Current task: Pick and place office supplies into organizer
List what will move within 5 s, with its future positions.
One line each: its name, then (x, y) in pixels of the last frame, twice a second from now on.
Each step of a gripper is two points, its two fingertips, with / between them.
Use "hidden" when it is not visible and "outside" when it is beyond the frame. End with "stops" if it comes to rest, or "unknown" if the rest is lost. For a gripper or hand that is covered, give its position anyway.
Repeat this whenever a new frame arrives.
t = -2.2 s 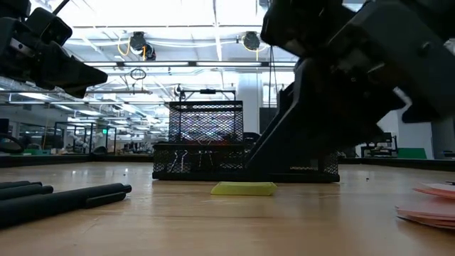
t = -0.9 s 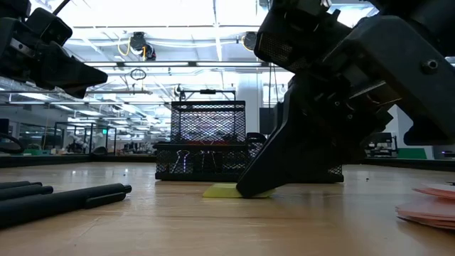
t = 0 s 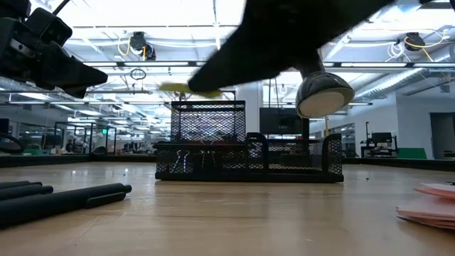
yellow eraser: (191, 90) (195, 118) (201, 135) (205, 142) (195, 152) stops
robot's left gripper: (108, 78)/(105, 76) (108, 78)/(106, 76) (108, 78)/(106, 76) (108, 78)/(106, 76) (108, 78)/(106, 76) (108, 78)/(106, 76) (108, 78)/(106, 76) (110, 72)/(107, 70) (111, 71)/(108, 69) (113, 73)/(111, 72) (99, 87)/(96, 84)
robot's right gripper: (199, 80)/(201, 82) (200, 111)/(203, 111) (206, 128)/(208, 127) (209, 134)/(210, 133) (207, 134)/(210, 132) (200, 120)/(204, 119) (216, 31)/(216, 38) (264, 21)/(264, 21) (300, 63)/(300, 63) (317, 77)/(317, 77) (336, 48)/(336, 48)

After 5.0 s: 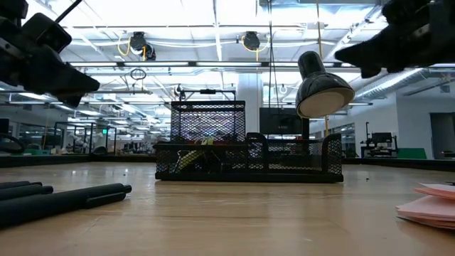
orange pencil: hidden hidden hidden hidden hidden hidden hidden hidden hidden (41, 186) (47, 158)
robot's left gripper: (99, 87)/(96, 84) (98, 52)/(95, 49) (3, 33)/outside outside outside outside outside outside outside (8, 210)/(9, 210) (64, 175)/(64, 175)
robot's right gripper: (336, 48)/(336, 48) (344, 51)/(344, 51) (344, 54)/(344, 54) (344, 45)/(344, 45) (344, 38)/(344, 38) stops

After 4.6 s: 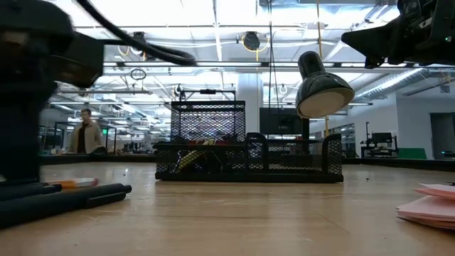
orange pencil: (41, 186) (48, 151) (131, 13) (224, 16) (232, 38) (228, 70) (224, 101) (222, 110) (220, 113) (219, 118) (218, 124)
robot's left gripper: (29, 201)/(30, 200) (81, 148)/(82, 148) outside outside (243, 15)/(243, 14) (236, 51)/(237, 50) (240, 80)/(240, 80) (237, 91)/(237, 91) (234, 99)/(234, 98) (235, 96)/(236, 94) (234, 98)/(236, 92)

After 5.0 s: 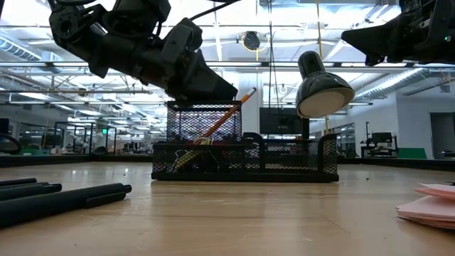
robot's left gripper: (234, 98)/(236, 92) (153, 76)/(158, 71) outside outside outside outside outside outside outside outside (103, 96)/(103, 96)

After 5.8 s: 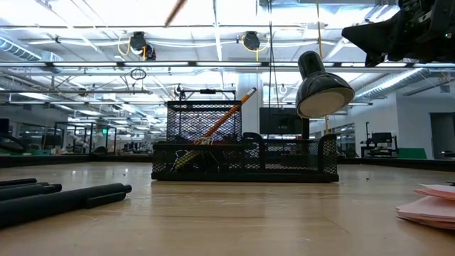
orange pencil: (180, 4) (218, 38) (215, 59) (223, 99) (223, 113) (220, 120) stops
robot's left gripper: outside (231, 12)/(231, 10) (231, 36)/(231, 35) (240, 74)/(240, 74) (240, 96)/(240, 95) (236, 108)/(238, 105) (233, 83)/(236, 75) (153, 78)/(156, 71) (8, 96)/(3, 89) outside outside
robot's right gripper: (344, 34)/(344, 34) (342, 42)/(342, 42) (340, 45)/(340, 45) (340, 45)/(340, 45) (340, 45)/(340, 45) (340, 45)/(340, 45) stops

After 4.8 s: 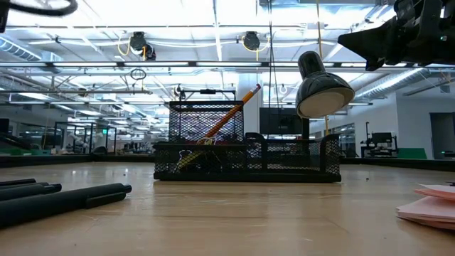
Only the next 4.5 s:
robot's left gripper: outside outside outside outside outside outside outside (25, 148)/(25, 148) (102, 42)/(102, 41) (91, 137)/(82, 135)

